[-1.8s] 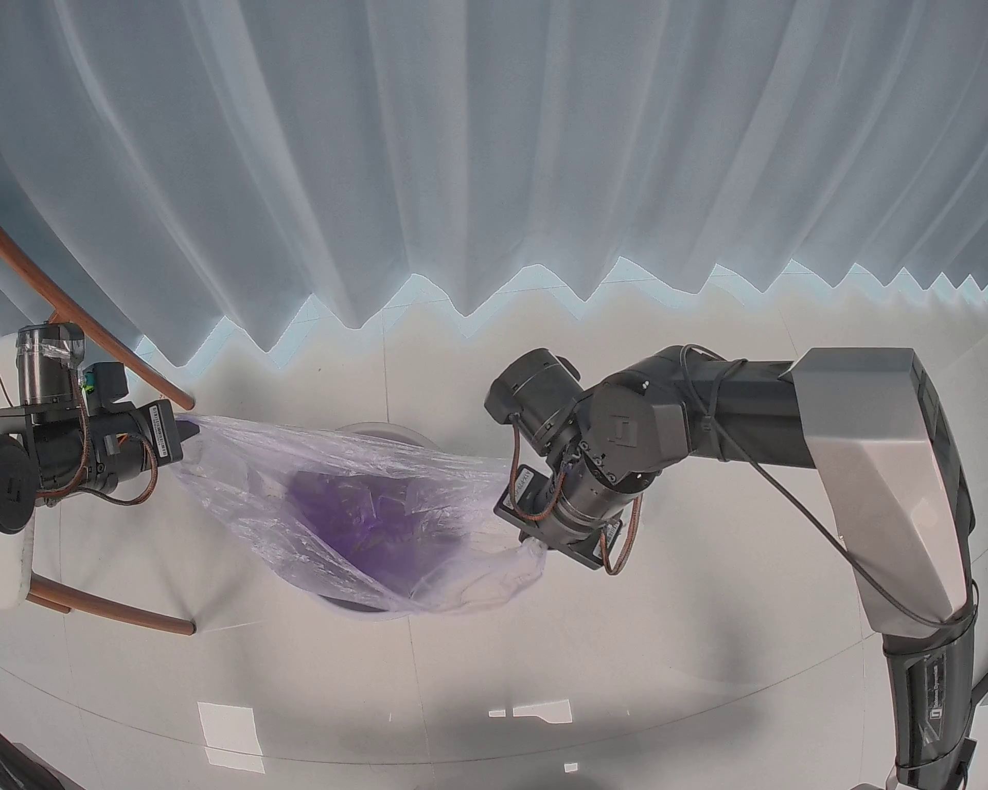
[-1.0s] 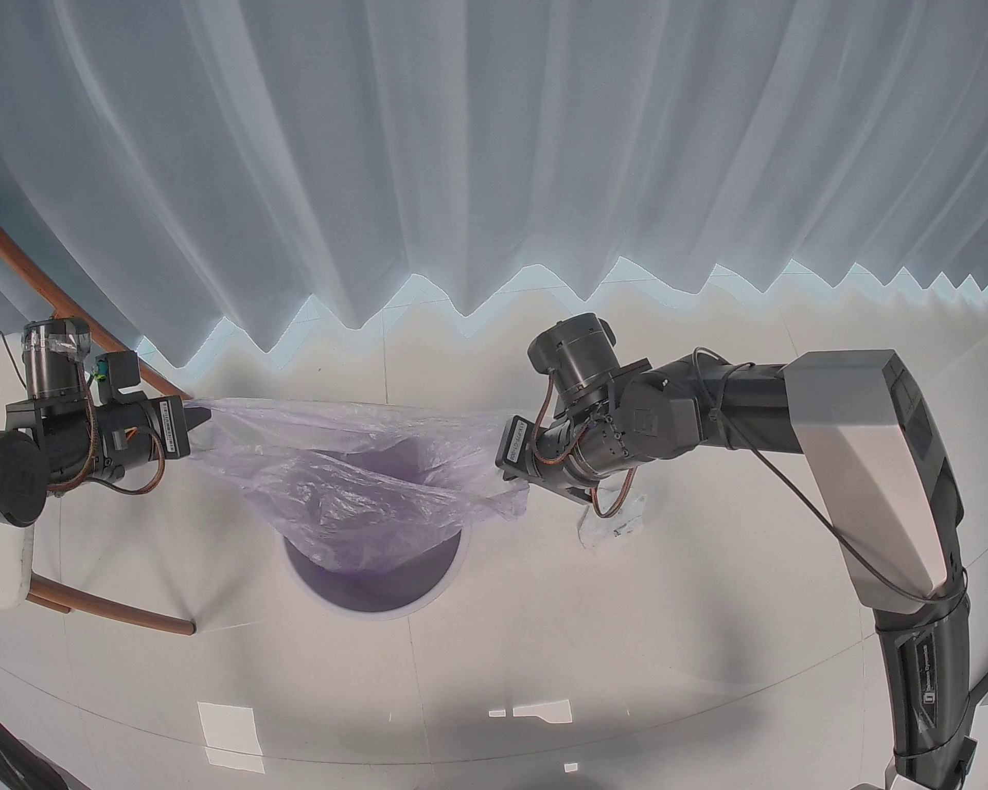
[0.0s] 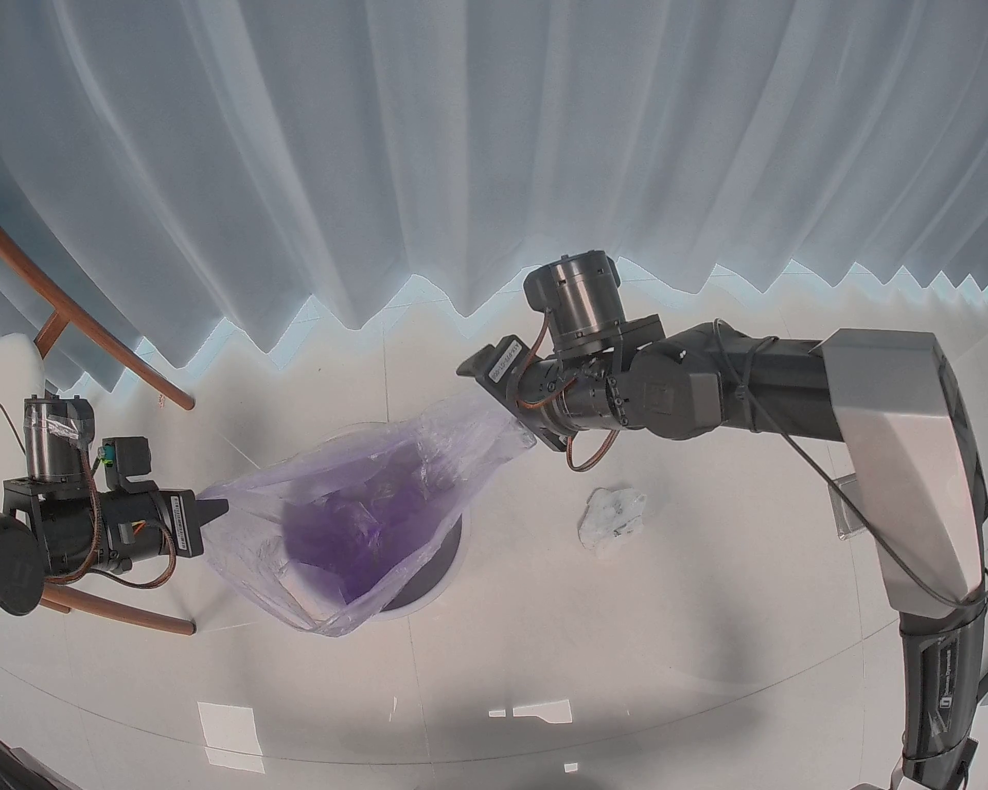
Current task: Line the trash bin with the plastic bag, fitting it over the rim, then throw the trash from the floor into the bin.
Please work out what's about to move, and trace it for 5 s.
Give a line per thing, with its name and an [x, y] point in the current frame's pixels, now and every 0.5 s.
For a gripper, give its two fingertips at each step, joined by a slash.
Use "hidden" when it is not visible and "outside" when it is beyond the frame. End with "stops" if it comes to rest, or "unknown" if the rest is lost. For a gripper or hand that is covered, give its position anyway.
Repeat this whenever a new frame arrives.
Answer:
translucent purple plastic bag: [361, 515] [367, 513] [372, 511] [377, 509] [377, 511] [377, 515] [377, 524] [378, 538] [379, 552] [380, 563] [386, 565]
robot's left gripper: [223, 507]/[226, 507] [220, 504]/[223, 504] [220, 503]/[223, 503] [220, 502]/[223, 502] [221, 504]/[224, 504] [224, 514]/[228, 514] [228, 523]/[231, 523] [226, 560]/[229, 560] [231, 592]/[234, 592] [236, 599]/[239, 599] [248, 611]/[251, 611]
robot's right gripper: [464, 375]/[520, 424] [550, 456]/[627, 529] [711, 527]/[799, 591] [613, 442]/[682, 515] [531, 380]/[587, 451] [478, 513]/[545, 576] [446, 482]/[494, 539] [438, 548]/[441, 551] [439, 596]/[443, 599] [441, 611]/[445, 613] [462, 612]/[466, 614]

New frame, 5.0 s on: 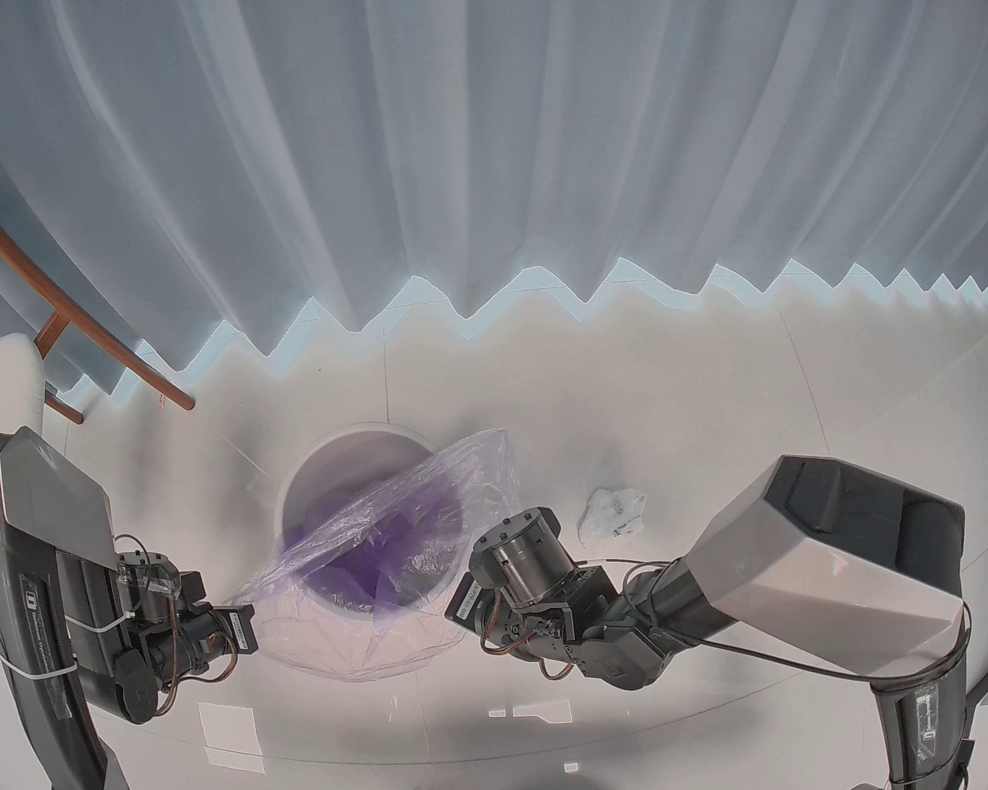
translucent purple plastic bag: [386, 565] [391, 555] [394, 544] [395, 539] [399, 538] [433, 542] [486, 549] [492, 549] [496, 551] [494, 558] [491, 565]
round lavender trash bin: [372, 522] [372, 522] [372, 522] [372, 522] [376, 521] [411, 525] [466, 532] [468, 535] [468, 535] [470, 543] [472, 550]
robot's left gripper: [248, 611]/[251, 611] [252, 603]/[255, 603] [251, 574]/[254, 574] [228, 574]/[285, 569] [208, 578]/[271, 575] [204, 553]/[268, 552] [301, 576]/[375, 579] [339, 569]/[414, 564] [391, 555]/[467, 600] [394, 517]/[467, 553] [425, 535]/[430, 537]
robot's right gripper: [462, 612]/[466, 614] [488, 599]/[492, 601] [507, 583]/[510, 585] [475, 572]/[544, 605] [480, 570]/[552, 604] [474, 557]/[549, 594] [479, 527]/[554, 569] [532, 486]/[599, 538] [564, 463]/[625, 522] [579, 458]/[639, 519] [582, 464]/[642, 524]

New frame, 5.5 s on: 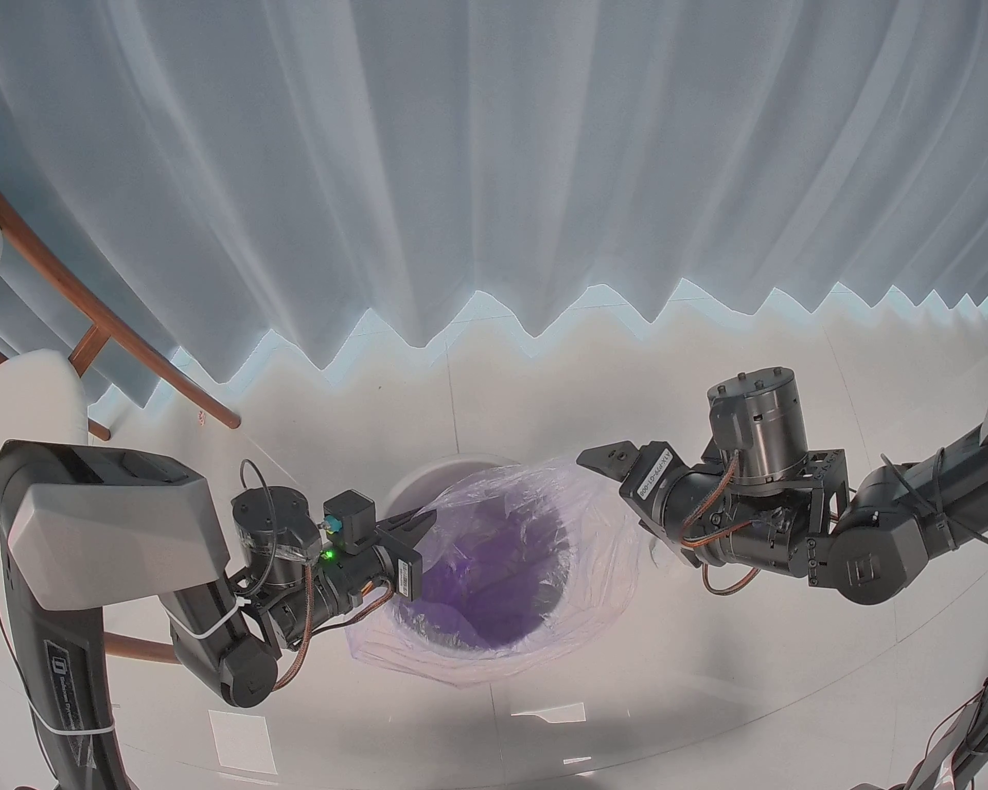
translucent purple plastic bag: [489, 572] [487, 605] [485, 638] [485, 651] [485, 650] [484, 650] [482, 653] [480, 656] [482, 654] [479, 643] [481, 641]
round lavender trash bin: [474, 557] [475, 600] [476, 643] [477, 660] stops
robot's left gripper: [429, 514]/[433, 516] [412, 509]/[416, 511] [380, 541]/[384, 541] [349, 567]/[352, 567] [358, 569]/[362, 569] [359, 569]/[362, 569] [360, 567]/[364, 567] [347, 568]/[351, 567] [351, 587]/[356, 584] [313, 591]/[363, 554] [303, 592]/[358, 554]
robot's right gripper: [585, 465]/[645, 525] [586, 466]/[645, 526] [585, 467]/[645, 527] [580, 485]/[641, 542] [554, 506]/[618, 538] [546, 557]/[608, 564] [568, 564]/[576, 566] [575, 555]/[578, 556] [579, 563]/[583, 565] [561, 532]/[612, 574] [573, 527]/[624, 571]

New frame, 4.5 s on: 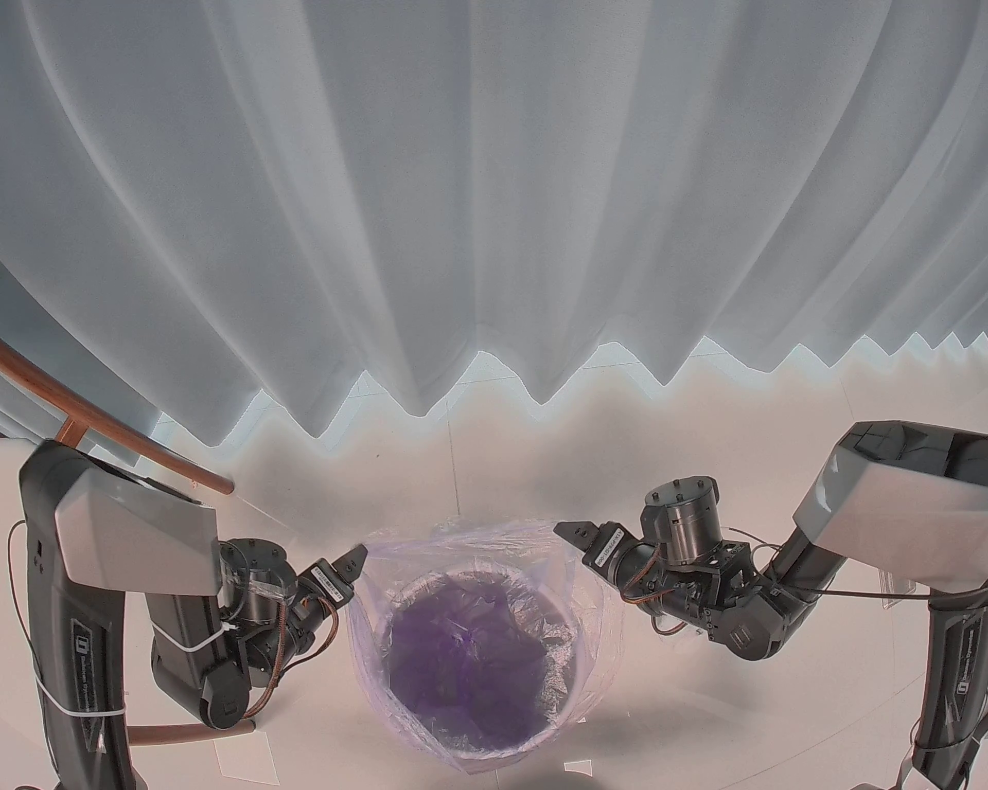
translucent purple plastic bag: [479, 643] [481, 641] [482, 627] [481, 584] [480, 565] [476, 561] [470, 570] [463, 577] [469, 577] [468, 576] [468, 566]
round lavender trash bin: [480, 660] [480, 660] [480, 646] [478, 600] [477, 579] [475, 577] [474, 576] [472, 574] [476, 579] [476, 579] [476, 568]
robot's left gripper: [313, 591]/[363, 554] [303, 592]/[358, 554] [322, 633]/[381, 598] [313, 629]/[380, 601] [344, 611]/[414, 588] [355, 605]/[358, 604] [320, 638]/[323, 637] [306, 638]/[309, 636] [321, 589]/[324, 587] [272, 615]/[332, 585] [304, 637]/[364, 599]
robot's right gripper: [561, 532]/[612, 574] [573, 527]/[624, 571] [584, 527]/[635, 571] [589, 527]/[640, 572] [590, 527]/[641, 572] [591, 531]/[643, 575] [591, 532]/[643, 577] stops

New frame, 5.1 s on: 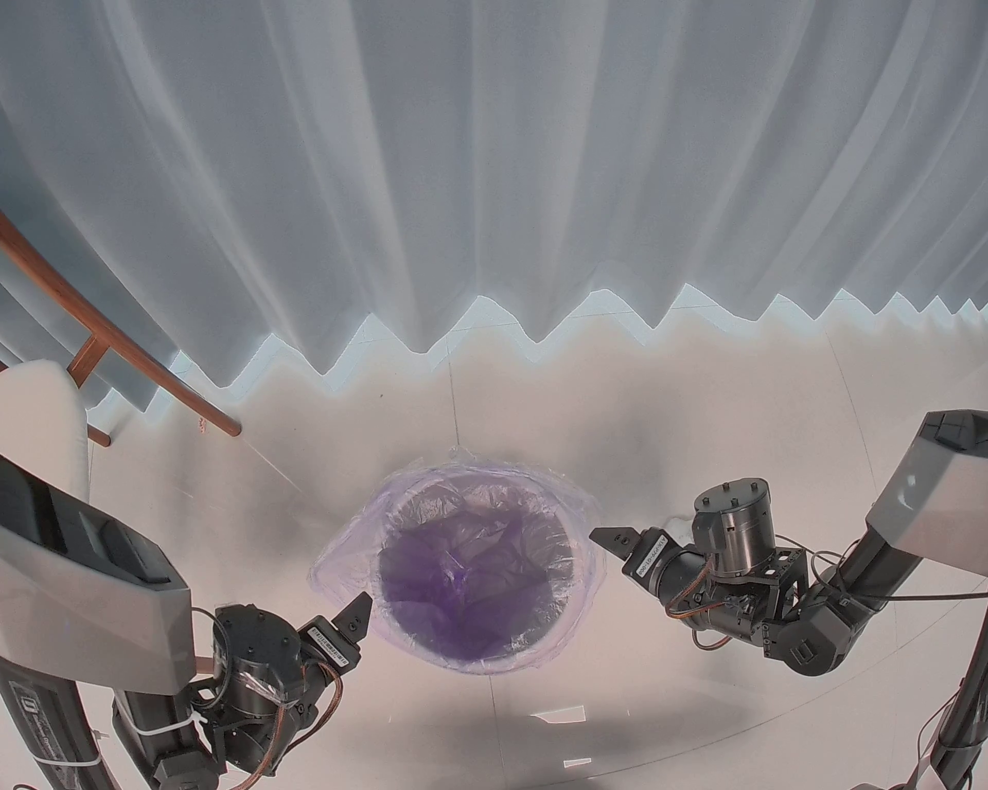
translucent purple plastic bag: [468, 565] [467, 510] [466, 488] [466, 490] [465, 496] [465, 501] [466, 503] [467, 525] [467, 561] [468, 598] [468, 624]
round lavender trash bin: [476, 566] [473, 511] [472, 489] [472, 491] [473, 495] [474, 500] [474, 501] [475, 525] [476, 564] [477, 603] [477, 630]
robot's left gripper: [306, 642]/[365, 602] [304, 655]/[358, 610] [299, 661]/[350, 613] [300, 665]/[351, 618] [296, 665]/[347, 618] [291, 663]/[342, 616] [290, 630]/[338, 577] [248, 512]/[276, 445] [275, 516]/[325, 504] [270, 468]/[322, 454] [259, 480]/[317, 469]
robot's right gripper: [597, 539]/[648, 584] [573, 568]/[629, 610] [554, 566]/[613, 604] [559, 565]/[615, 602] [553, 571]/[615, 594] [570, 587]/[634, 605] [571, 574]/[635, 600] [608, 545]/[670, 588] [616, 498]/[681, 533] [610, 499]/[684, 494] [526, 539]/[600, 518]

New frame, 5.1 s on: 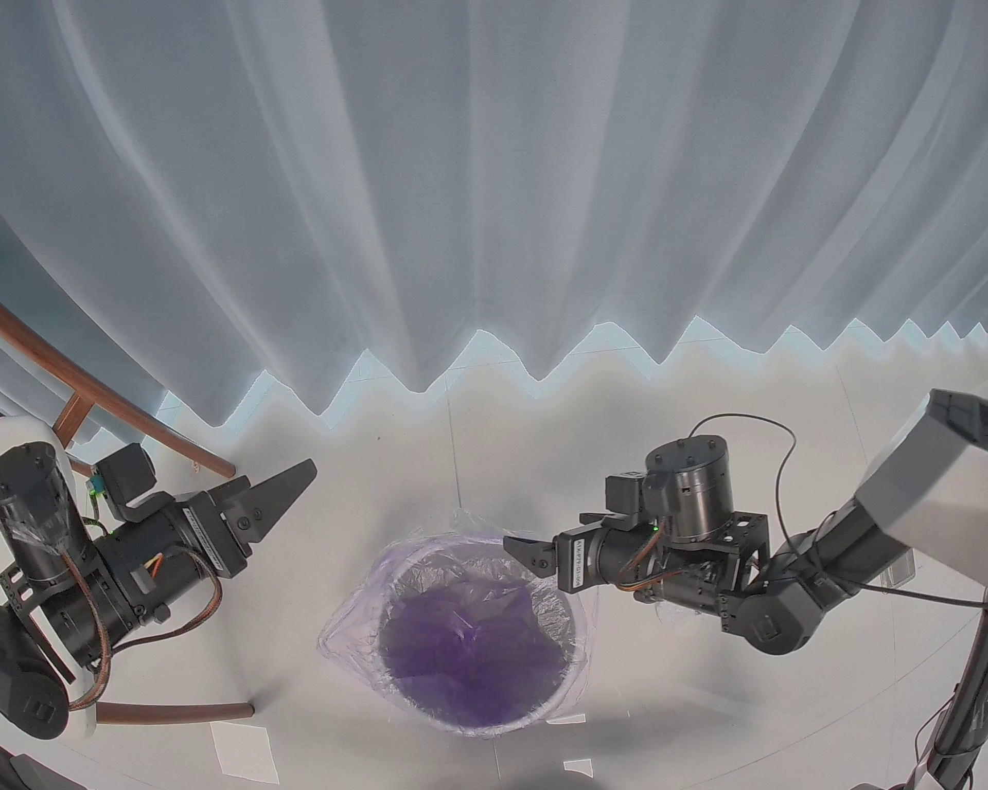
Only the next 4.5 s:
robot's left gripper: [249, 484]/[312, 472] [261, 512]/[328, 509] [255, 524]/[321, 524] [248, 531]/[314, 533] [247, 540]/[312, 544] [246, 542]/[311, 547] [246, 544]/[311, 548] [246, 545]/[312, 549] stops
robot's right gripper: [511, 544]/[584, 523] [496, 557]/[566, 540] [515, 544]/[583, 531] [516, 544]/[582, 533] [508, 520]/[579, 511] [509, 514]/[578, 505] [505, 539]/[574, 525] [506, 541]/[575, 528] [503, 551]/[571, 536] [505, 538]/[573, 526]

